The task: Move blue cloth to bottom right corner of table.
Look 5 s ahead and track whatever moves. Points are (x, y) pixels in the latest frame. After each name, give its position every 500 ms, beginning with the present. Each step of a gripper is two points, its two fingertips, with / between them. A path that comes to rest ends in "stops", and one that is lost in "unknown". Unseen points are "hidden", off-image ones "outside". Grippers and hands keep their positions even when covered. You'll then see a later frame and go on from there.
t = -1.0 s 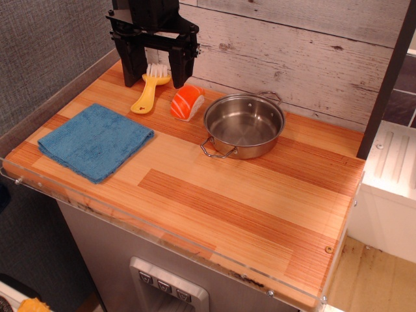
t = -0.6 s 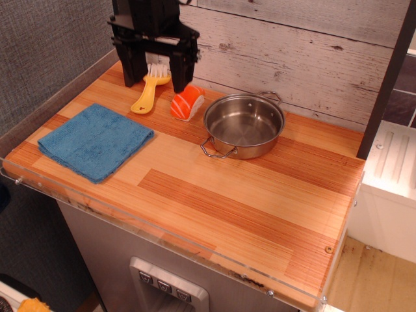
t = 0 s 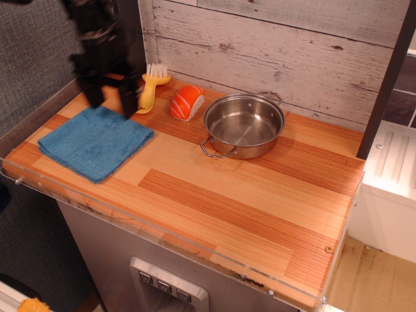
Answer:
blue cloth: (96, 142) (96, 142) (96, 142) (95, 142) (95, 143) (95, 143) (95, 143) (95, 143) (96, 142) (109, 157) (159, 185)
black robot gripper: (96, 107)/(128, 118) (62, 106)/(89, 120) (55, 124)/(79, 141) (35, 114)/(65, 131) (15, 103)/(52, 120) (41, 123)/(77, 140) (66, 138)/(101, 155) (75, 140)/(109, 155) (77, 138)/(109, 155) (88, 154)/(124, 170) (136, 185)/(179, 196)

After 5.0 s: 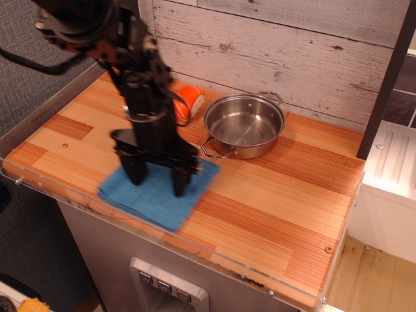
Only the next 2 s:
blue cloth: (159, 185) (214, 214) (246, 227) (242, 222) (238, 218)
black robot gripper: (136, 185)/(179, 196) (189, 212)/(234, 228) (220, 225)/(268, 243) (180, 172)/(230, 189) (140, 119)/(192, 135)

